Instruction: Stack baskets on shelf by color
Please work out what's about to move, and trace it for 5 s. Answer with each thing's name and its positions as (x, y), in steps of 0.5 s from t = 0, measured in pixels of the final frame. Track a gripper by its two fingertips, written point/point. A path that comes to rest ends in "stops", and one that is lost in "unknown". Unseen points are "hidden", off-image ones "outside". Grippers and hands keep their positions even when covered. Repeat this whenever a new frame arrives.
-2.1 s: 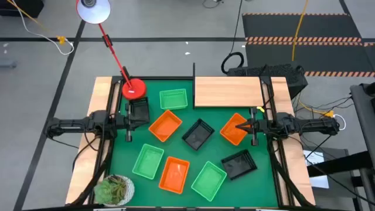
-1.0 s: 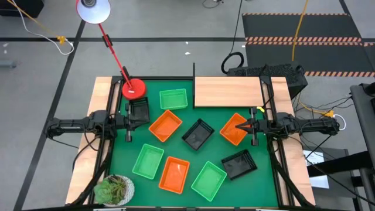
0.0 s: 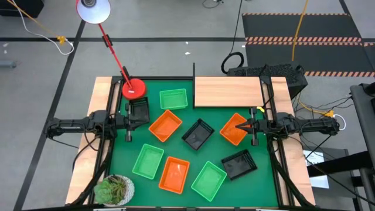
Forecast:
robot's left gripper: (147, 122)/(147, 123) (147, 122)/(147, 123) (147, 122)/(147, 123) (147, 122)/(147, 123) (147, 121)/(147, 123) (147, 121)/(147, 122) (144, 119)/(144, 120) (138, 108)/(138, 108) (149, 106)/(149, 107) (149, 108)/(149, 109) (154, 109)/(154, 111)
robot's right gripper: (236, 127)/(236, 127) (236, 127)/(236, 127) (236, 127)/(236, 127) (236, 127)/(236, 127) (236, 127)/(236, 127) (236, 126)/(236, 126) (240, 123)/(240, 123) (237, 116)/(237, 116) (226, 119)/(226, 119) (225, 134)/(227, 132) (225, 141)/(228, 136)

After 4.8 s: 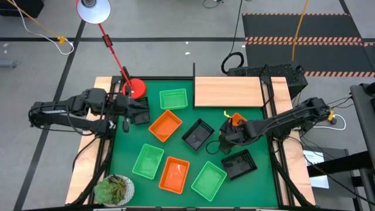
orange plastic basket: (236, 129) (236, 129) (236, 122) (236, 114) (236, 106) (241, 95) (245, 90) (249, 90) (250, 89) stops
robot's right gripper: (225, 139)/(228, 135) (226, 141)/(229, 137) (231, 141)/(231, 140) (238, 134)/(238, 134) (239, 118)/(239, 117) (246, 107)/(246, 107) (249, 103)/(249, 103) (251, 102)/(251, 102) (251, 101)/(251, 101) stops

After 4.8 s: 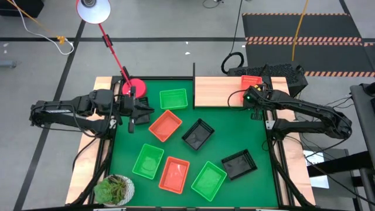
black plastic basket: (198, 134) (198, 134) (198, 134) (198, 134) (198, 134) (198, 134) (198, 134) (199, 133) (201, 129) (206, 121) (210, 115)
robot's left gripper: (155, 110)/(155, 111) (155, 110)/(155, 111) (155, 110)/(155, 111) (155, 110)/(155, 111) (161, 114)/(161, 116) (180, 134)/(179, 140) (187, 143)/(183, 149) (188, 139)/(185, 145) (190, 139)/(189, 139) (197, 130)/(197, 130) (199, 128)/(198, 128)
robot's right gripper: (253, 100)/(253, 100) (253, 99)/(253, 97) (254, 98)/(255, 96) (252, 98)/(253, 95) (238, 107)/(239, 105) (231, 123)/(232, 120) (229, 123)/(229, 120) (225, 122)/(225, 119) (213, 123)/(214, 120) (200, 131)/(200, 127) (202, 130)/(204, 123)

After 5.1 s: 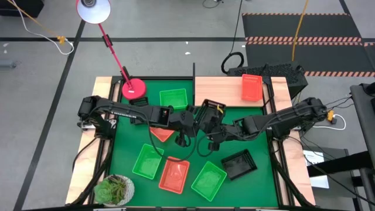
black plastic basket: (210, 115) (211, 114) (216, 111) (221, 101) (223, 94) (225, 91) (227, 88) stops
robot's left gripper: (199, 127)/(198, 128) (202, 127)/(201, 130) (196, 127)/(195, 134) (184, 132)/(183, 136) (182, 133)/(182, 137) (182, 139)/(181, 143) stops
robot's right gripper: (203, 129)/(204, 123) (205, 127)/(205, 127) (216, 125)/(216, 125) (222, 115)/(222, 114) (224, 103)/(224, 103) (225, 99)/(225, 99) (227, 98)/(227, 97) (227, 97)/(227, 97) (228, 97)/(228, 96) (229, 96)/(229, 95) (229, 96)/(230, 93)

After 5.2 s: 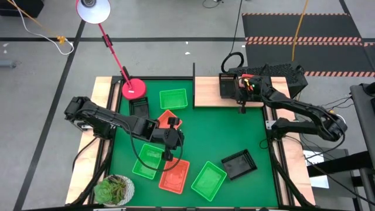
robot's left gripper: (184, 139)/(183, 143) (184, 139)/(183, 143) (186, 137)/(185, 141) (188, 134)/(187, 138) (188, 134)/(187, 138) (188, 134)/(187, 138) (188, 134)/(186, 138) (179, 137)/(178, 141) (157, 164)/(156, 169) (148, 169)/(146, 178) (147, 172)/(145, 179)
robot's right gripper: (229, 96)/(230, 93) (229, 91)/(231, 88) (238, 98)/(239, 94) (249, 102)/(249, 101) (253, 101)/(253, 101) (254, 99)/(254, 99) (255, 98)/(255, 98) (247, 105)/(247, 105) (245, 110)/(245, 110) (242, 111)/(242, 111) (242, 111)/(242, 111)

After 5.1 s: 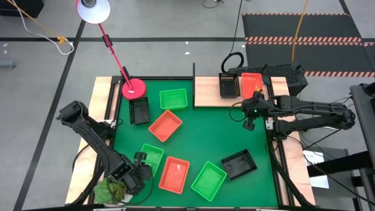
green plastic basket: (148, 161) (148, 161) (148, 161) (149, 160) (149, 160) (149, 158) (144, 157) (154, 132) (164, 126) (175, 119) (177, 120)
robot's left gripper: (146, 172)/(144, 179) (143, 172)/(141, 178) (143, 173)/(142, 176) (146, 170)/(145, 174) (144, 169)/(142, 177) (145, 171)/(145, 172) (139, 163)/(139, 164) (149, 141)/(149, 142) (168, 131)/(168, 131) (172, 130)/(172, 130) (174, 130)/(174, 130)
robot's right gripper: (241, 111)/(241, 111) (240, 110)/(240, 110) (238, 109)/(238, 109) (237, 109)/(237, 109) (237, 109)/(237, 109) (235, 109)/(235, 109) (221, 105)/(221, 105) (194, 122)/(194, 120) (175, 132)/(176, 128) (175, 131)/(176, 126) (177, 130)/(177, 127)

